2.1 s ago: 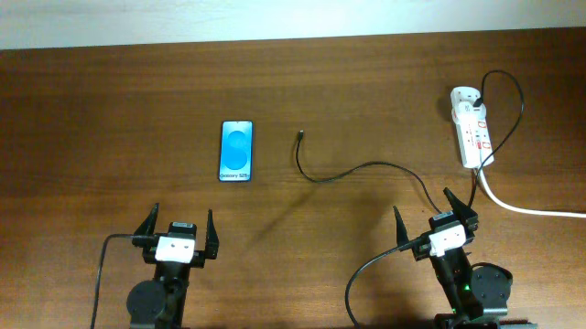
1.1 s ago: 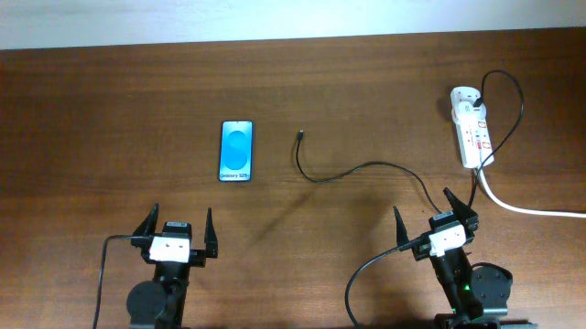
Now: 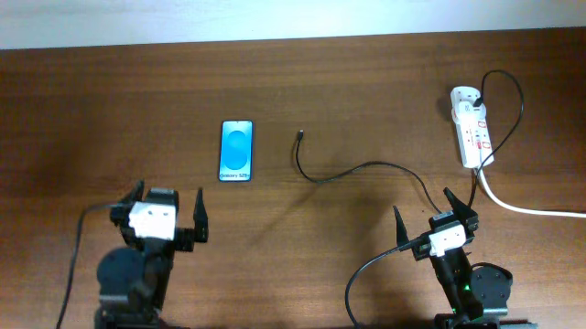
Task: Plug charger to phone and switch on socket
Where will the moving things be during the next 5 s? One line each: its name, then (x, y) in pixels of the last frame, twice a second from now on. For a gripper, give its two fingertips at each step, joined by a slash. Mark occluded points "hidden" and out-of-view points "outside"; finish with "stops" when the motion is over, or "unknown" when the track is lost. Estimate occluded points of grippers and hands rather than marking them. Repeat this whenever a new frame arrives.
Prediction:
blue-screen smartphone: (235, 151) (235, 151) (235, 151) (235, 151) (236, 151) (236, 150) (235, 141) (235, 114) (263, 116) (282, 101) (263, 107)
robot's left gripper: (143, 187)/(198, 191) (171, 140)/(219, 150) (206, 138)/(245, 140) (217, 136)/(256, 139) (219, 149)/(257, 150) (223, 151)/(252, 151) (222, 144)/(251, 144) (216, 109)/(250, 108) (258, 120)/(284, 97) (274, 110)/(289, 76) (271, 107)/(282, 70)

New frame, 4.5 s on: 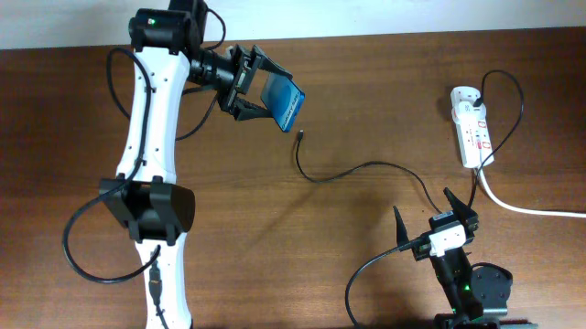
blue-screen smartphone: (282, 101) (263, 107) (245, 114) (229, 114) (226, 113) (220, 112) (206, 109) (206, 109) (206, 109) (206, 109) (218, 109)
robot's left gripper: (274, 110)/(289, 76) (271, 107)/(282, 70) (235, 123)/(258, 97) (211, 112)/(245, 109) (210, 109)/(245, 109) (211, 109)/(245, 108) (188, 105)/(222, 98) stops
robot's right gripper: (397, 207)/(444, 190) (397, 207)/(444, 190) (397, 207)/(444, 190) (398, 203)/(446, 188) (399, 174)/(445, 160) (378, 128)/(412, 128) (312, 110)/(326, 116) (306, 129)/(317, 134) (299, 137)/(308, 141) (294, 140)/(303, 144) (312, 118)/(331, 127)

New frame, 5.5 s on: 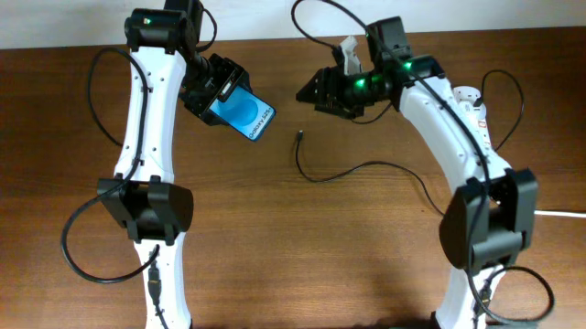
blue-screen smartphone: (239, 109) (243, 106) (242, 104) (282, 101) (322, 97) (351, 94) (324, 63) (301, 54) (294, 54) (300, 51) (295, 49)
robot's left gripper: (228, 121)/(248, 92) (238, 122)/(249, 90) (244, 121)/(254, 88) (243, 125)/(256, 81) (239, 100)/(267, 66) (267, 80)/(291, 60) (286, 64)/(297, 42) (286, 61)/(296, 32) (292, 48)/(299, 35) (295, 38)/(296, 34) (296, 24)/(297, 22)
robot's right gripper: (298, 96)/(315, 105) (257, 103)/(274, 109) (257, 106)/(260, 107) (261, 108)/(261, 108) (314, 101)/(315, 102) (371, 99)/(371, 99) (325, 70)/(325, 70) (296, 70)/(296, 71) (299, 68)/(299, 69) (300, 64)/(300, 65) (294, 62)/(292, 80)

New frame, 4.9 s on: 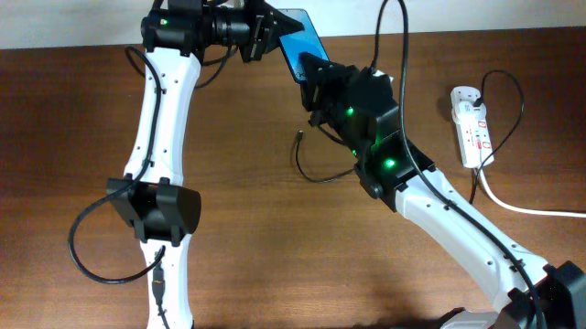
blue-screen smartphone: (301, 47) (272, 58) (243, 69) (214, 80) (214, 80) (215, 80) (223, 76) (251, 68) (269, 73) (274, 76) (277, 79)
robot's left gripper: (299, 28)/(300, 25) (246, 25)/(246, 24) (212, 61)/(212, 60) (213, 64)/(214, 63) (213, 64)/(214, 63) (213, 63)/(214, 63) (226, 57)/(227, 56) (262, 43)/(262, 43) (278, 52)/(278, 51) (282, 56)/(283, 55) (285, 58)/(285, 58)
robot's right gripper: (303, 59)/(302, 66) (289, 94)/(306, 123) (309, 127)/(332, 132) (295, 144)/(308, 147) (294, 143)/(302, 145) (310, 130)/(310, 130) (350, 162)/(350, 162) (283, 161)/(283, 161) (277, 152)/(278, 152) stops

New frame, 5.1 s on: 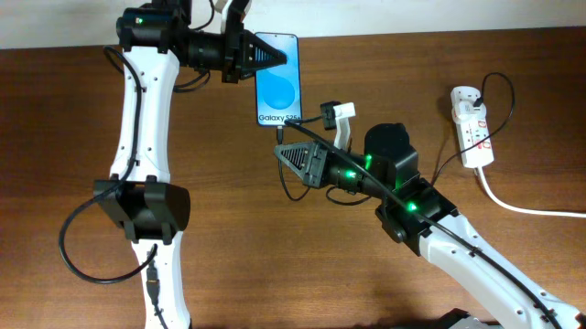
blue-screen smartphone: (277, 80) (278, 85) (278, 90) (271, 110) (266, 135) (257, 142) (254, 153) (251, 159) (244, 158) stops
black charger cable: (407, 173) (407, 174) (407, 174) (405, 177) (404, 180) (403, 181) (402, 183) stops
robot's left gripper: (285, 59)/(285, 58) (285, 64)/(286, 63) (282, 72)/(282, 72) (279, 92)/(279, 91) (266, 123)/(267, 122) (260, 130)/(261, 130) (257, 143)/(258, 142) (249, 146)/(260, 142) (233, 147)/(249, 144) (218, 149)/(246, 145) (157, 82)/(202, 72)
robot's right gripper: (279, 148)/(279, 148) (281, 147)/(283, 146) (285, 147)/(303, 150) (298, 164)/(322, 170) (304, 169)/(330, 177) (304, 170)/(330, 176) (304, 170)/(331, 176) (304, 170)/(331, 176) (304, 169)/(331, 176) (304, 169)/(331, 176) (310, 166)/(351, 162)

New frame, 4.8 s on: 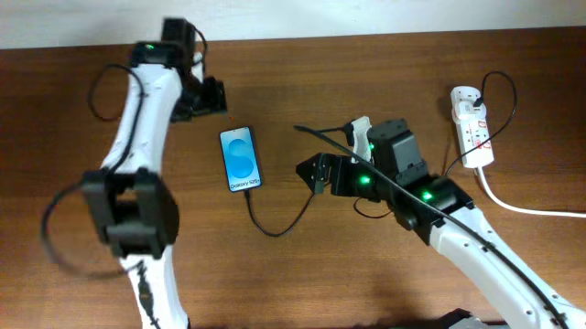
robot's left gripper: (193, 119)/(224, 112) (123, 107)/(183, 95) (124, 127)/(184, 115) stops
robot's right gripper: (300, 168)/(334, 171) (365, 153)/(419, 151) (508, 124)/(557, 152) (551, 96)/(583, 127) (509, 124)/(536, 151) (485, 121)/(513, 145) (483, 123)/(515, 145) (485, 126)/(516, 150) (563, 75)/outside (466, 159)/(521, 164) (461, 169)/(517, 172)

